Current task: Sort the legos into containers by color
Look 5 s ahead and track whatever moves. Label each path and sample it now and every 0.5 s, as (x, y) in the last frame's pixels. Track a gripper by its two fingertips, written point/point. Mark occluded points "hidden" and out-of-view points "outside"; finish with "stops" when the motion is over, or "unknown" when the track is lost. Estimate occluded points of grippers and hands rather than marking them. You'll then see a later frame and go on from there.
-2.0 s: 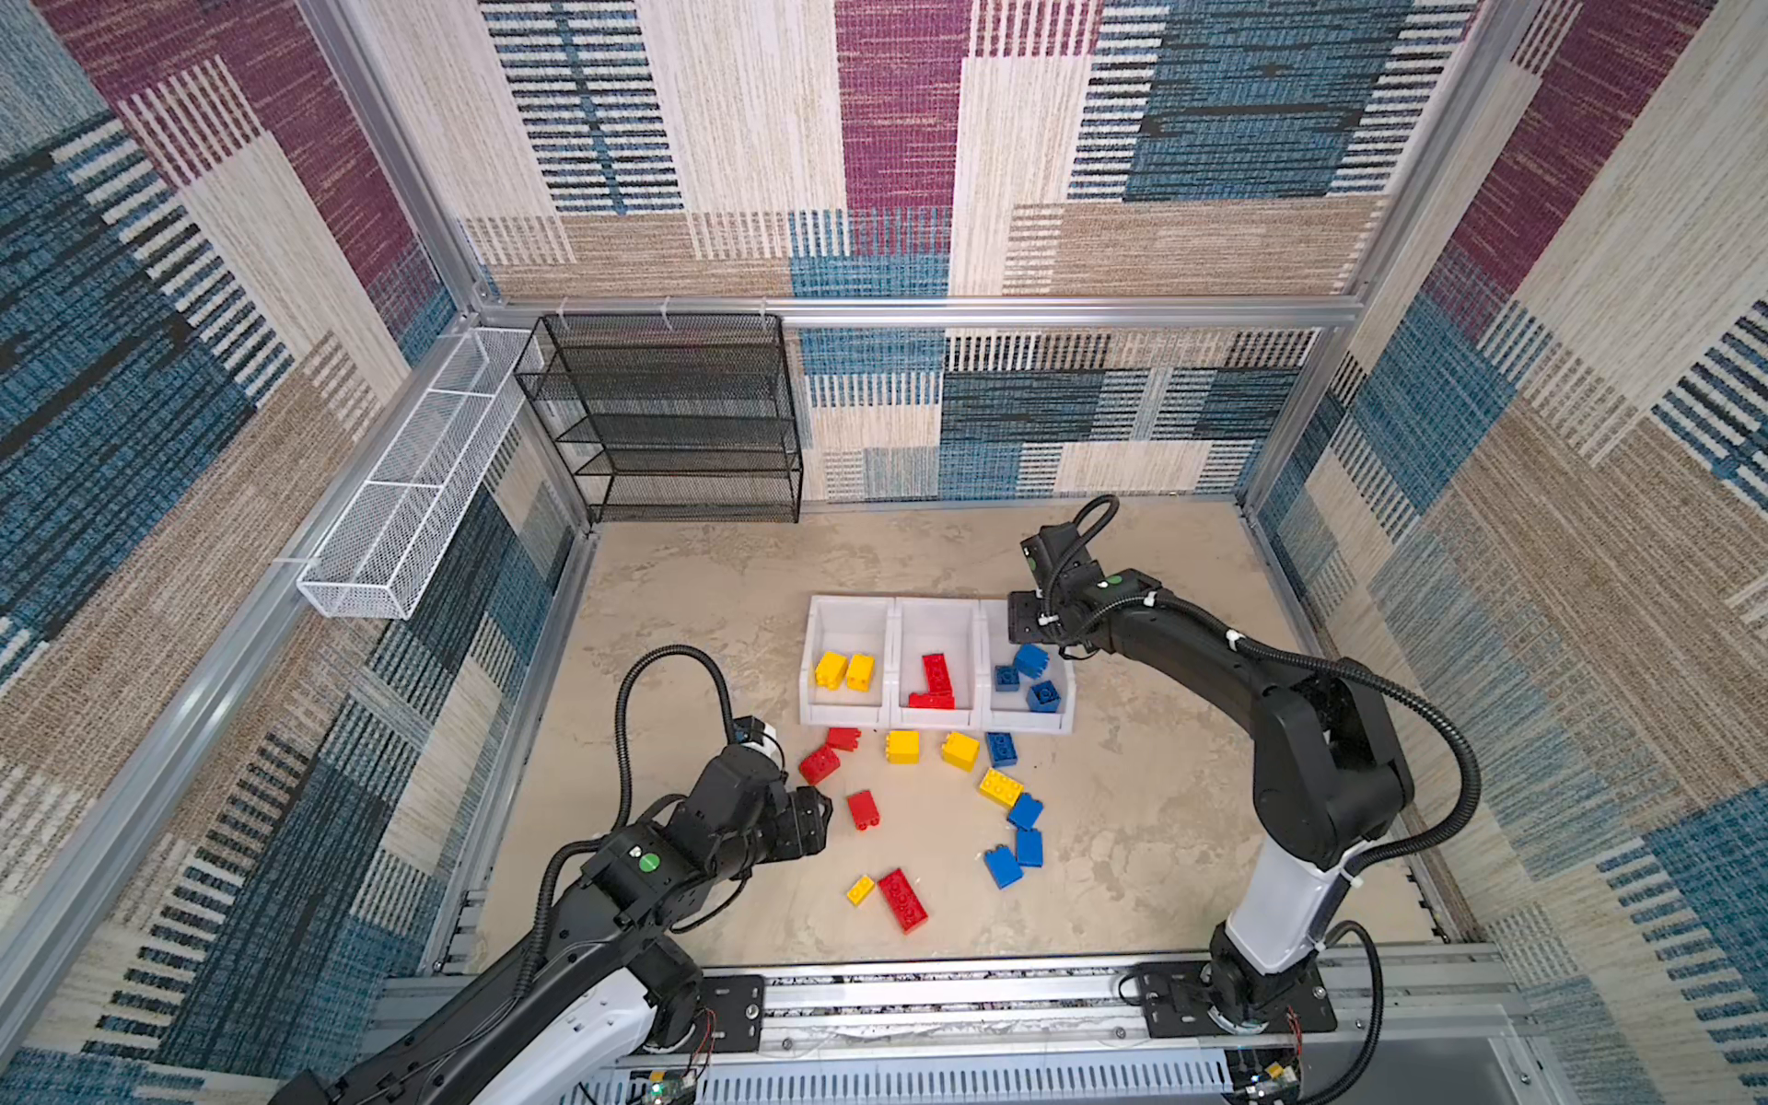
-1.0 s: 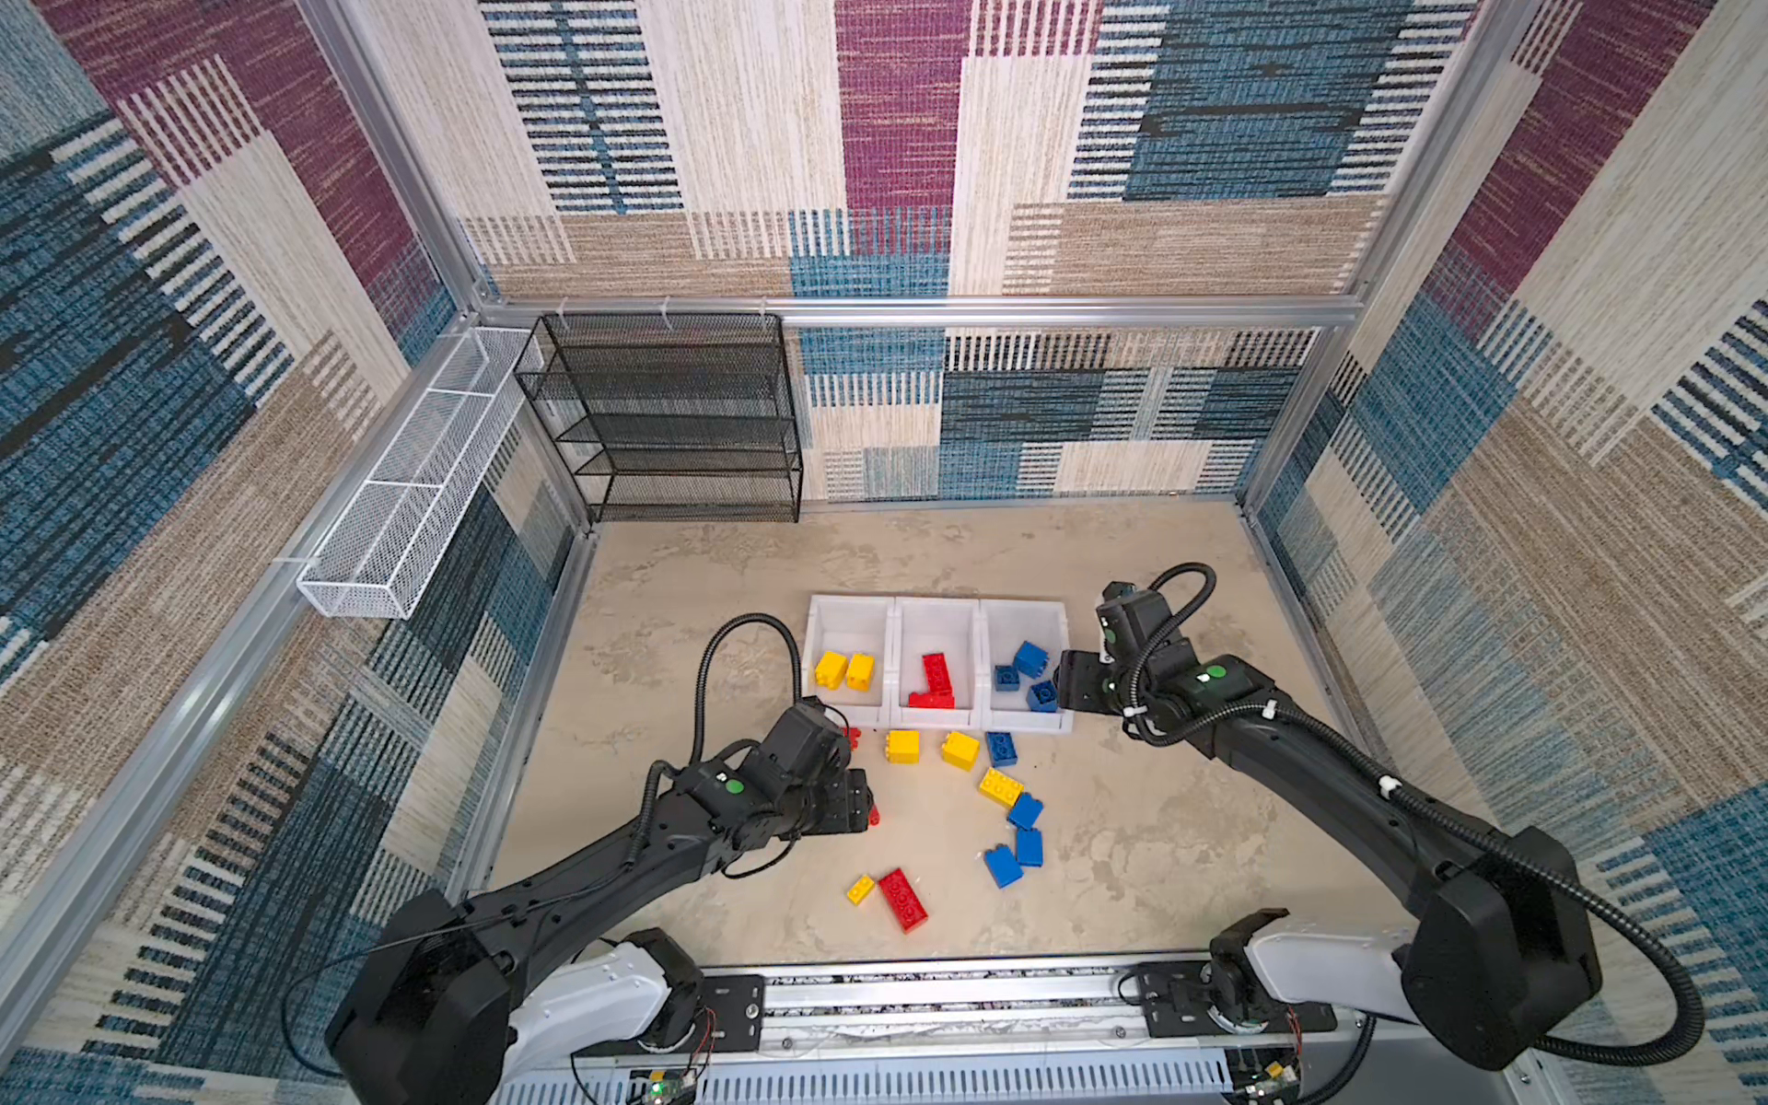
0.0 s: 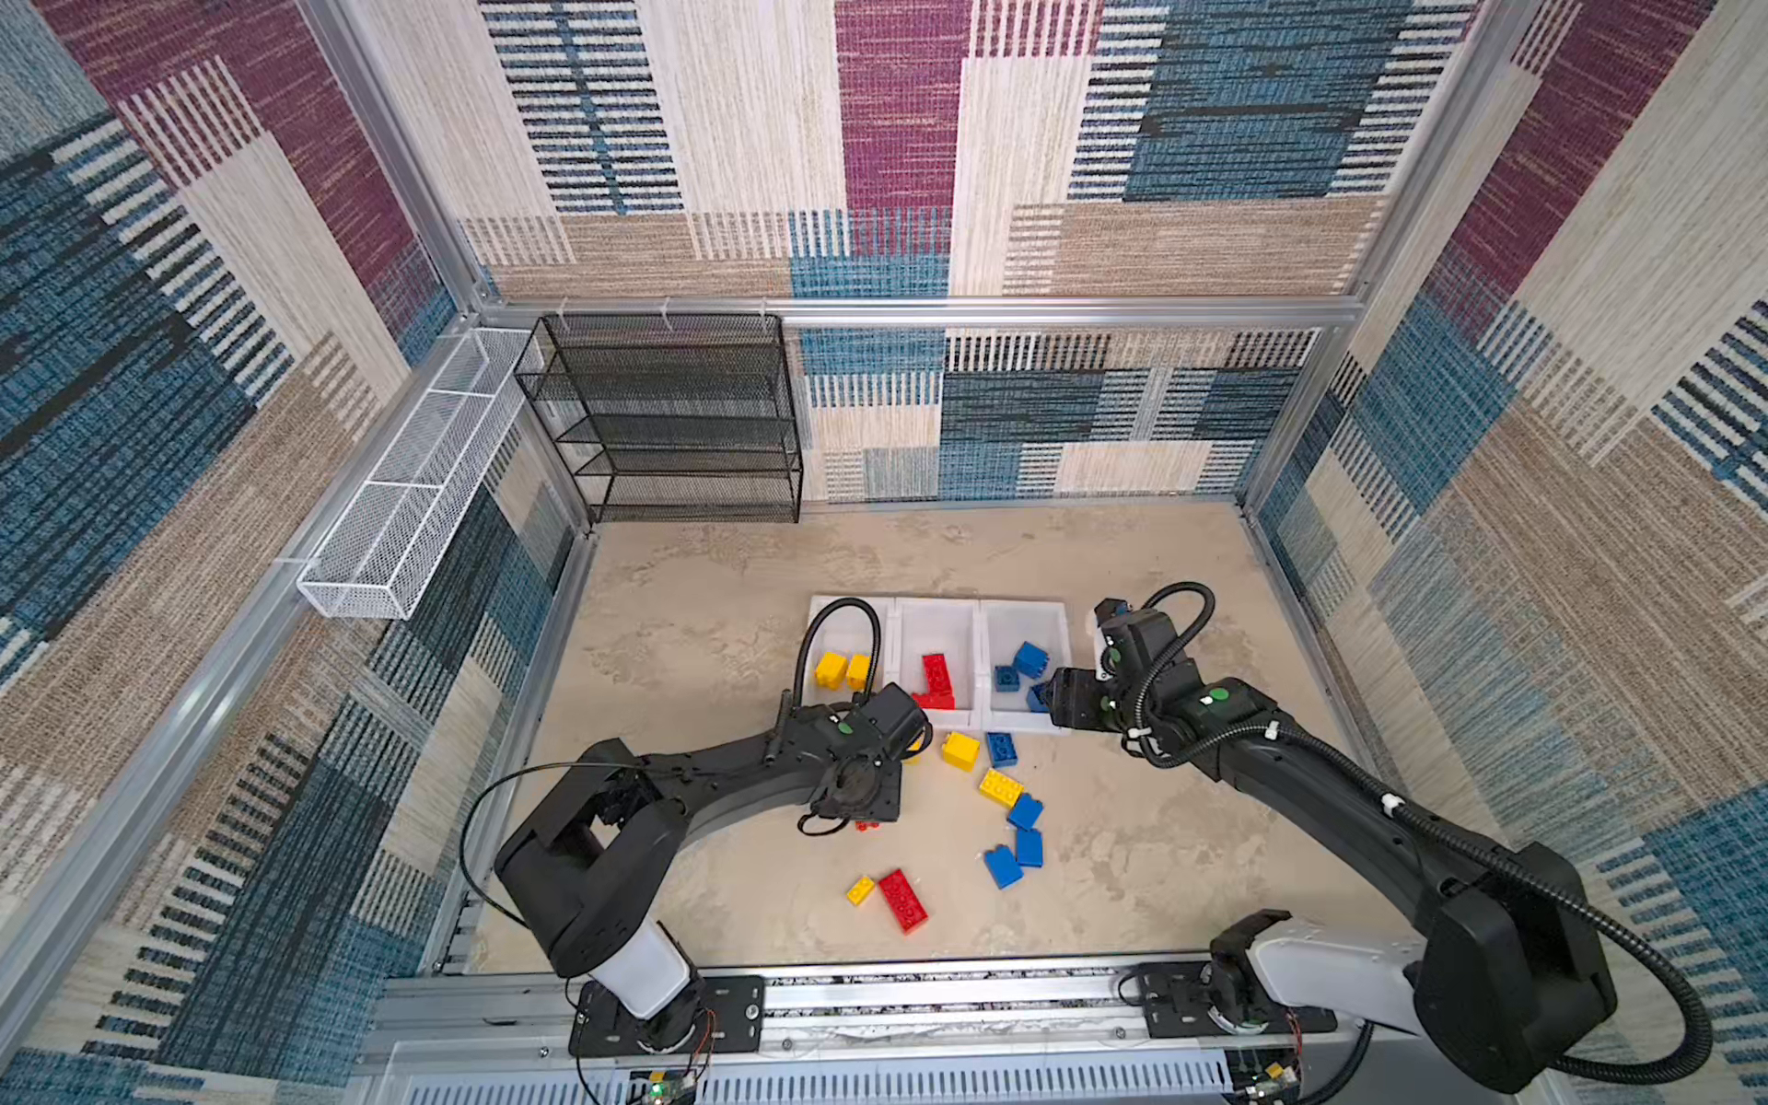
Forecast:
small red brick: (862, 809) (862, 815) hidden hidden (903, 680) stops
robot's left gripper: (850, 802)/(886, 804) (860, 805)/(881, 808) (918, 712)/(940, 715) (925, 649)/(945, 653) (906, 643)/(946, 651) (875, 660)/(919, 666) (811, 750)/(856, 751) (798, 771)/(843, 770) (799, 783)/(843, 781) stops
robot's right gripper: (1043, 693)/(1090, 698) (1043, 693)/(1090, 698) (1053, 685)/(1100, 691) (1060, 689)/(1107, 695) (1056, 688)/(1104, 696) (1054, 701)/(1101, 708) (1017, 740)/(1064, 744) (994, 755)/(1042, 758) (983, 776)/(1031, 777) (979, 784)/(1024, 771) (979, 789)/(1014, 772)

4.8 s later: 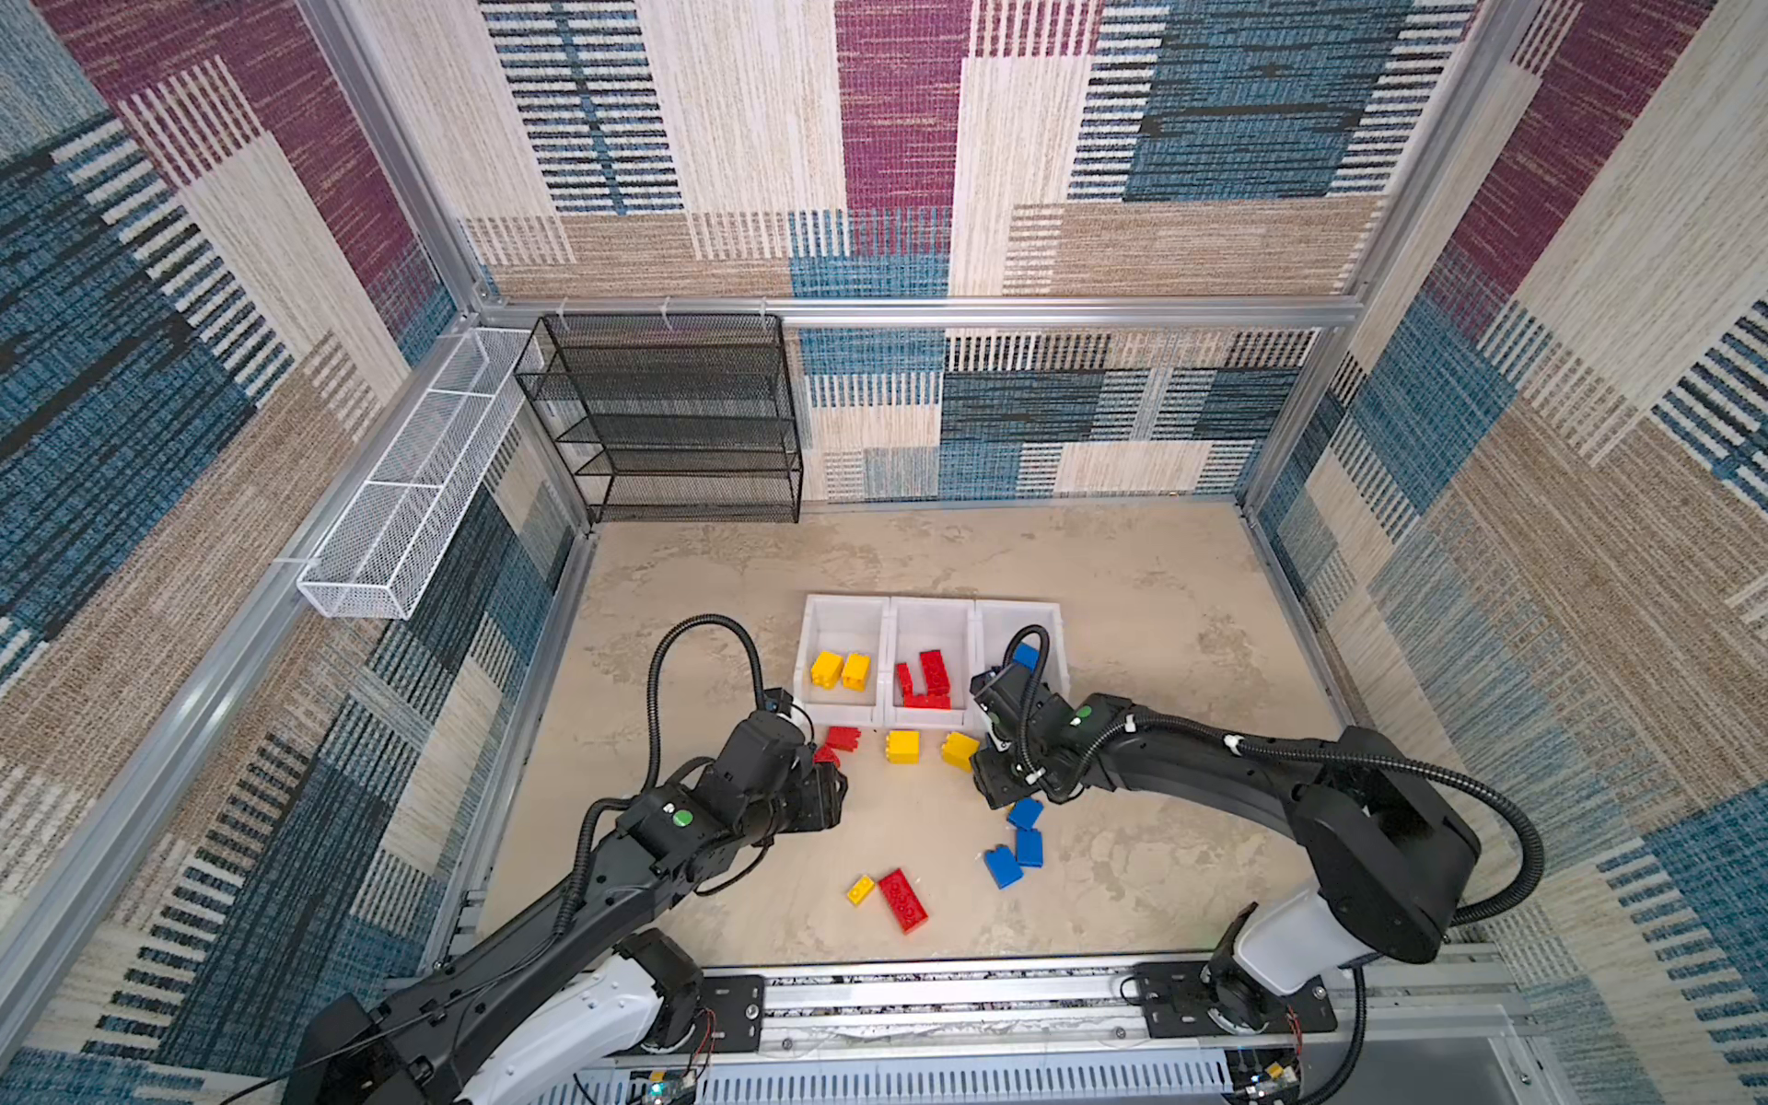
robot's left gripper: (801, 787)/(845, 783) (793, 787)/(837, 782) (785, 785)/(830, 780) (776, 772)/(823, 766) (759, 788)/(806, 781) (758, 802)/(805, 795) (773, 788)/(823, 786) (804, 741)/(851, 753) (807, 744)/(848, 758) (818, 753)/(852, 765) (830, 771)/(852, 778)
robot's right gripper: (977, 785)/(1014, 768) (984, 787)/(1008, 775) (981, 786)/(1001, 776) (939, 721)/(960, 712) (829, 621)/(849, 613) (824, 628)/(864, 614) (871, 623)/(917, 611) (958, 671)/(1007, 666) (980, 681)/(1030, 681) stops

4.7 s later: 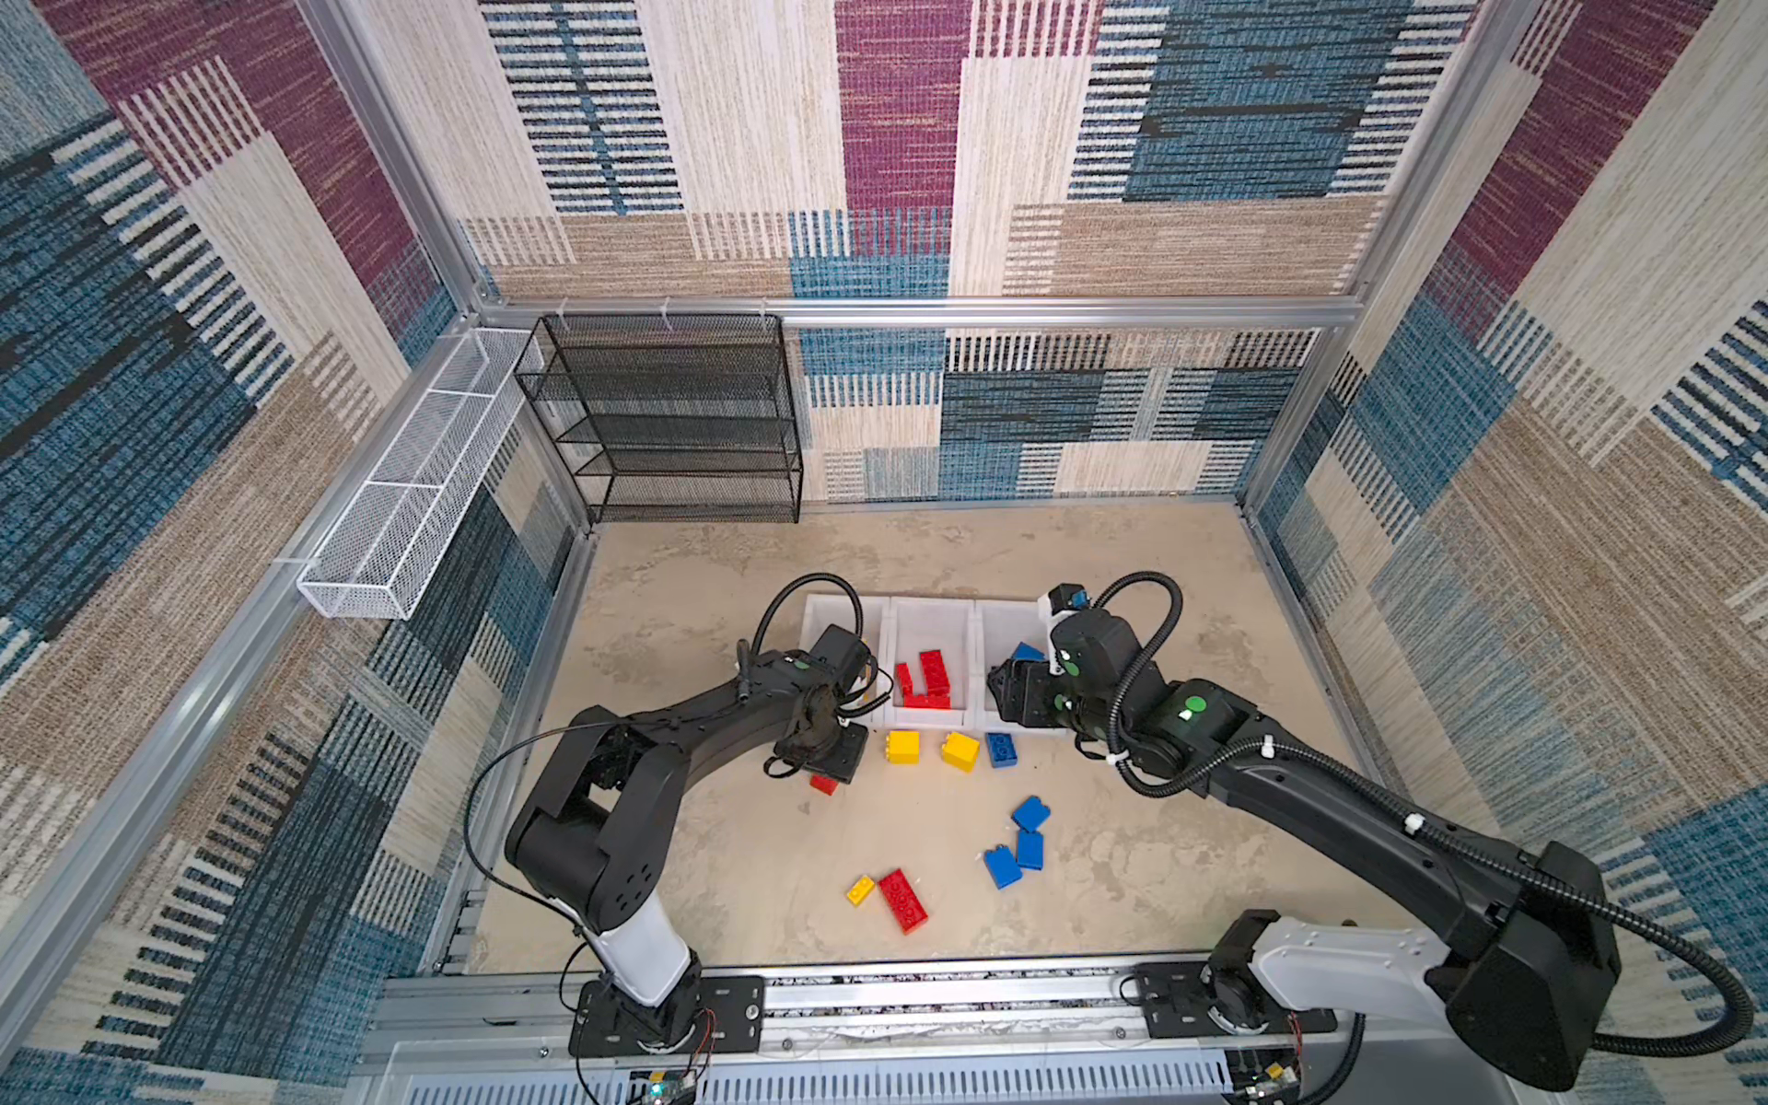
red rectangular brick: (826, 776) (850, 782) hidden (950, 677) stops
robot's left gripper: (823, 762)/(853, 772) (833, 772)/(854, 779) (915, 698)/(937, 704) (936, 652)/(962, 660) (898, 649)/(935, 660) (826, 742)/(867, 748) (800, 785)/(842, 787) stops
robot's right gripper: (989, 679)/(1038, 682) (994, 679)/(1043, 682) (1020, 680)/(1070, 684) (1037, 696)/(1087, 702) (1034, 725)/(1085, 731) (1016, 753)/(1056, 756) (989, 752)/(1027, 753) (988, 751)/(1016, 750) (990, 761)/(1012, 760) (991, 730)/(1013, 729) (999, 661)/(1021, 662)

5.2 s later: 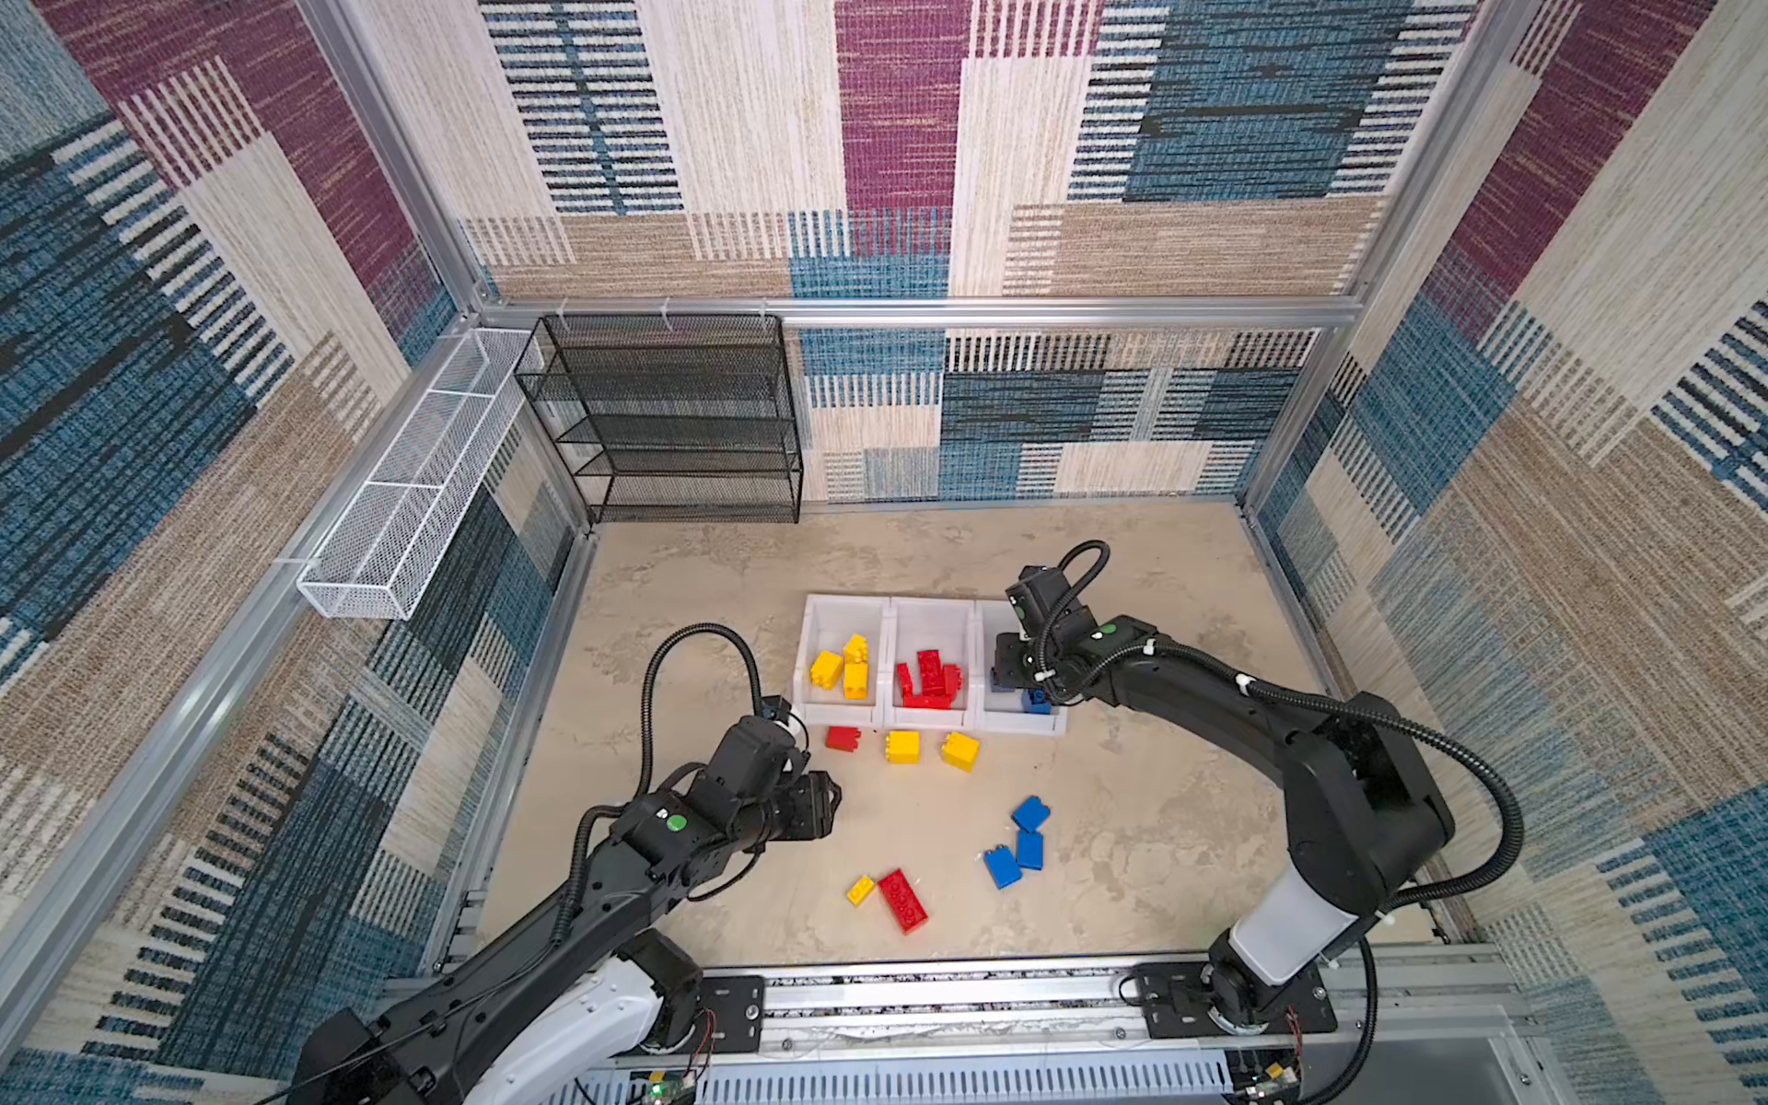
small yellow brick: (859, 890) (859, 890) (859, 890) (859, 890) hidden hidden hidden hidden hidden hidden (821, 696)
robot's left gripper: (798, 796)/(839, 794) (798, 799)/(839, 797) (813, 840)/(852, 845) (817, 887)/(854, 898) (840, 891)/(868, 904) (861, 889)/(870, 893) (850, 769)/(859, 771) (838, 685)/(848, 685) (828, 679)/(856, 680) (814, 709)/(844, 708) (791, 726)/(823, 723)
robot's right gripper: (996, 661)/(1024, 662) (986, 653)/(1032, 654) (1004, 659)/(1051, 660) (1010, 667)/(1057, 669) (1011, 671)/(1059, 674) (1014, 676)/(1060, 680) (1017, 673)/(1061, 677) (1030, 687)/(1073, 691) (1033, 695)/(1077, 700) (995, 731)/(1038, 731) (895, 878)/(941, 862)

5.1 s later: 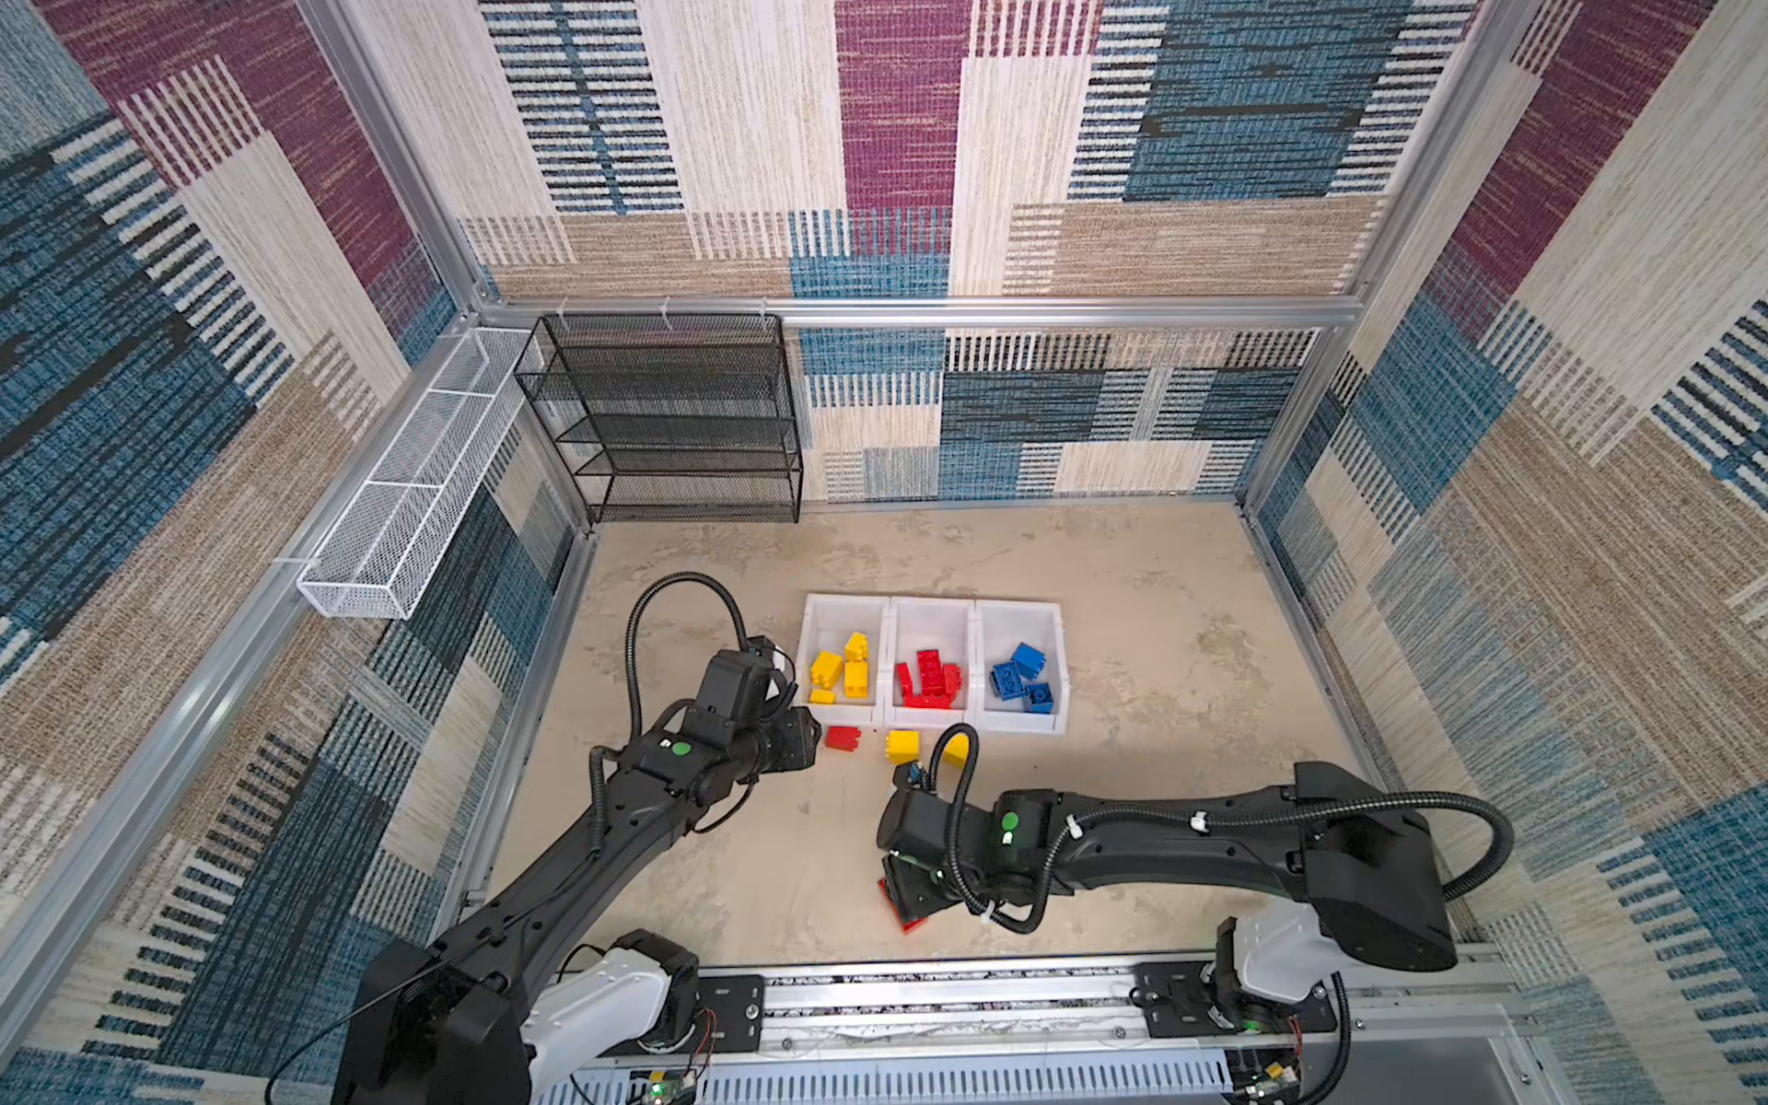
long red brick: (901, 898) hidden hidden hidden hidden hidden hidden (939, 638) stops
robot's left gripper: (788, 734)/(820, 730) (779, 757)/(810, 750) (775, 769)/(806, 760) (777, 781)/(807, 773) (770, 796)/(800, 787) (769, 801)/(799, 791) (780, 799)/(810, 789) (796, 774)/(828, 769) stops
robot's right gripper: (888, 892)/(934, 875) (882, 909)/(919, 895) (890, 905)/(914, 896) (898, 712)/(921, 707) (920, 633)/(942, 630) (917, 633)/(957, 627) (933, 631)/(975, 624) (963, 650)/(1007, 644) (1007, 762)/(1052, 758) (1006, 822)/(1051, 814) (1013, 812)/(1050, 804)

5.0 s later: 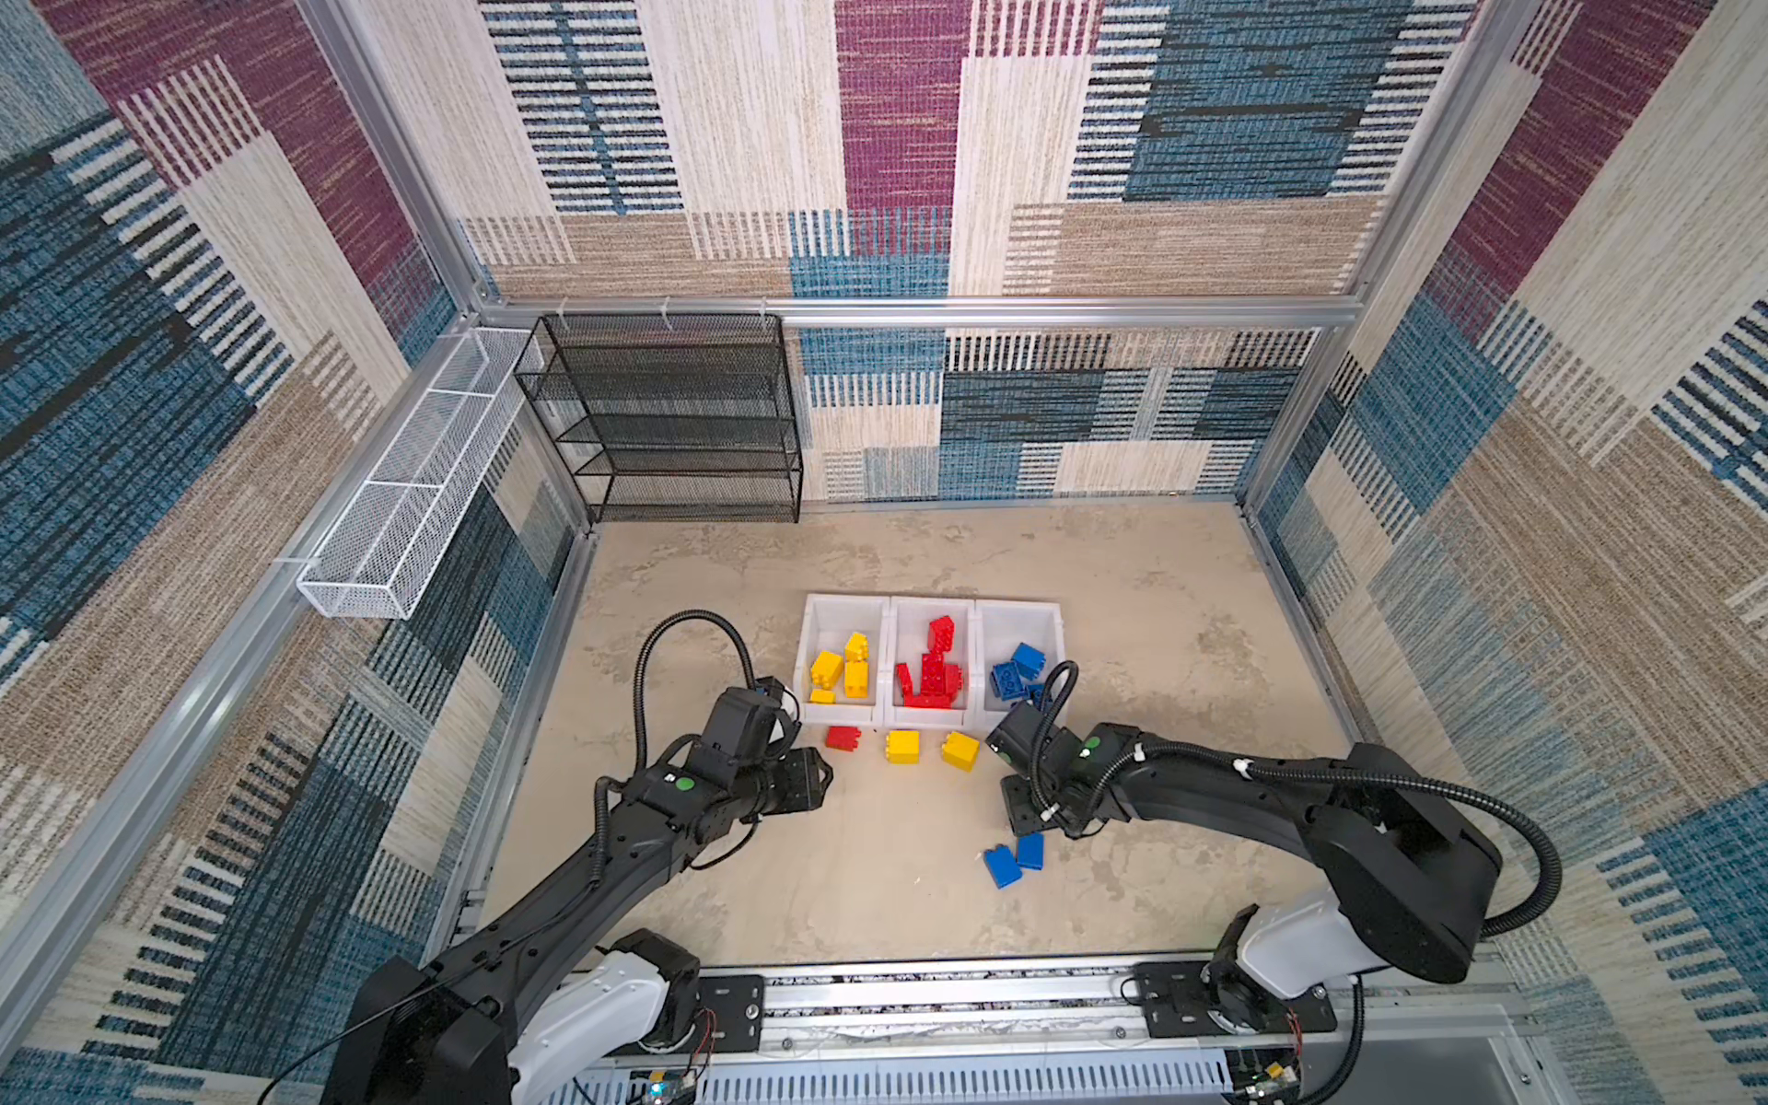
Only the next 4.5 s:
robot's left gripper: (799, 779)/(831, 775) (799, 779)/(832, 775) (800, 778)/(832, 774) (799, 787)/(832, 783) (828, 781)/(860, 779) (873, 752)/(912, 754) (887, 739)/(928, 744) stops
robot's right gripper: (1013, 812)/(1050, 804) (1014, 806)/(1044, 800) (997, 660)/(1026, 656) (978, 624)/(1025, 620) (1001, 637)/(1051, 636) (1023, 659)/(1075, 661) (1029, 675)/(1082, 677) stops

